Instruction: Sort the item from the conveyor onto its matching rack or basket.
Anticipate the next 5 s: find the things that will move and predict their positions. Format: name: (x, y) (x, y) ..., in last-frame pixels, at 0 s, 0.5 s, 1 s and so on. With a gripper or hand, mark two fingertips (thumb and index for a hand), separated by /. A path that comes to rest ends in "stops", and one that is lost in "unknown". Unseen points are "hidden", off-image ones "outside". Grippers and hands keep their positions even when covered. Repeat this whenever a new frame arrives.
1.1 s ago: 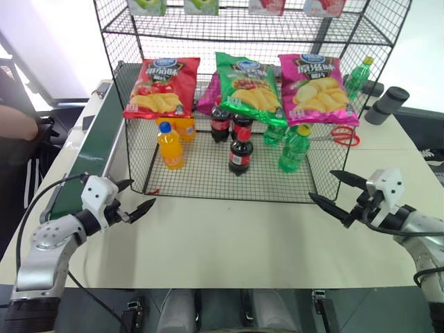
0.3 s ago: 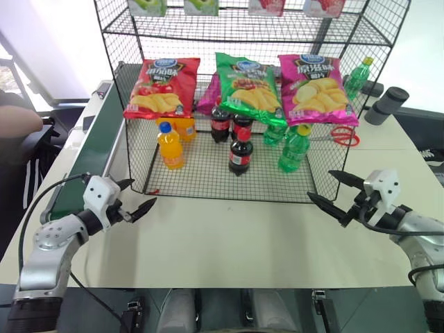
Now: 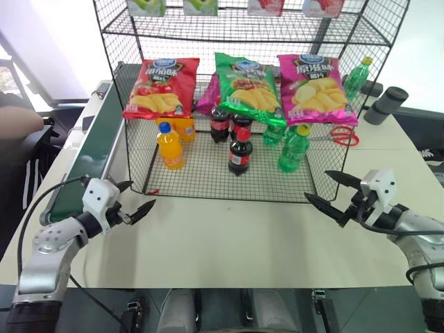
cola bottle with red cap: (240, 153) (240, 153) (240, 153) (222, 173) (42, 107) (79, 43) (118, 52) (110, 69) (101, 86) (90, 105) (77, 130)
left gripper: (134, 182)/(156, 199) (132, 184)/(155, 202) (132, 182)/(155, 200) (127, 179)/(150, 198) (121, 173)/(146, 191) (95, 166)/(124, 176) (63, 165)/(97, 167) (62, 168)/(97, 168) stops
right gripper: (325, 171)/(304, 193) (323, 178)/(303, 199) (321, 172)/(300, 194) (317, 167)/(296, 189) (317, 165)/(296, 185) (312, 166)/(291, 186) (302, 155)/(279, 176) (291, 162)/(269, 182) (280, 168)/(260, 189) (275, 169)/(256, 192) (274, 170)/(255, 193)
human hand: outside (132, 132)/(144, 149) (237, 123)/(254, 127) (214, 155)/(225, 154) (19, 51)/(39, 48) (63, 20)/(75, 21) (108, 26)/(119, 26) outside outside outside outside

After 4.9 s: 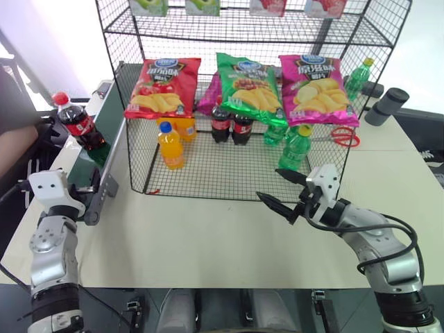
cola bottle with red cap: (80, 123) (65, 156) (103, 169) (156, 179) (210, 189) (228, 191) (230, 189) (243, 162) (233, 150) stops
left gripper: (62, 169)/(96, 167) (55, 170)/(92, 169) (102, 175)/(128, 182) (162, 181)/(180, 198) (221, 189)/(230, 215) (239, 191)/(246, 216) (238, 185)/(245, 218) (177, 175)/(197, 196) (169, 177)/(189, 197) (170, 176)/(191, 196) (166, 173)/(187, 194)
right gripper: (275, 169)/(255, 192) (273, 171)/(255, 194) (260, 172)/(243, 197) (244, 173)/(230, 201) (229, 174)/(216, 205) (225, 174)/(212, 203) (226, 177)/(214, 198) (247, 148)/(229, 164) (239, 144)/(222, 154) (240, 138)/(216, 147) (260, 151)/(239, 166)

